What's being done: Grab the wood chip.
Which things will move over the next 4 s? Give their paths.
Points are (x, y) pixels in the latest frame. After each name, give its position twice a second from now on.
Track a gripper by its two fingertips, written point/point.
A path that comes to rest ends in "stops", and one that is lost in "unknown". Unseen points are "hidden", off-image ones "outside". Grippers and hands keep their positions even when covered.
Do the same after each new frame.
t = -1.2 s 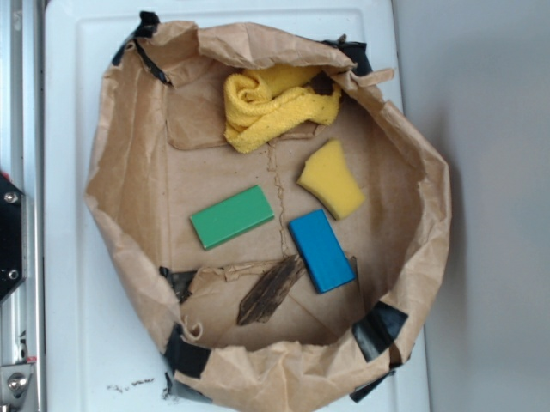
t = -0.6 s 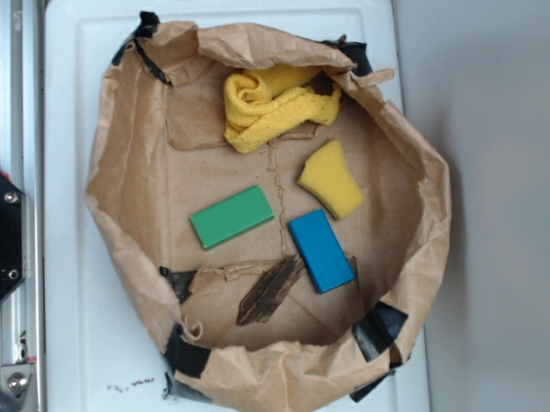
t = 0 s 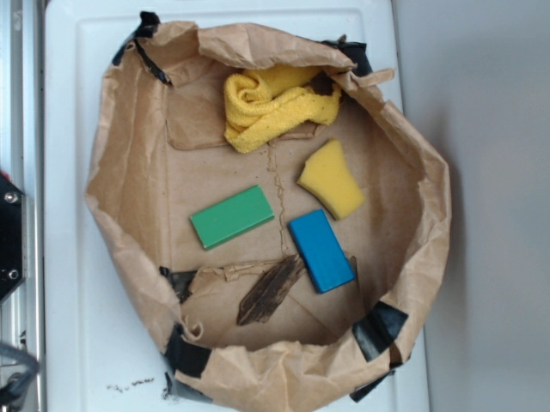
green block: (232, 217) (232, 217) (232, 217) (232, 217) (232, 217) (232, 217) (232, 218) (230, 216) (222, 209)
black robot gripper: outside outside (150, 240)/(142, 342) (238, 229)/(231, 319) (255, 223)/(250, 310) (277, 234)/(270, 315) (280, 244)/(270, 323) (272, 257)/(257, 318) (269, 272)/(264, 294)

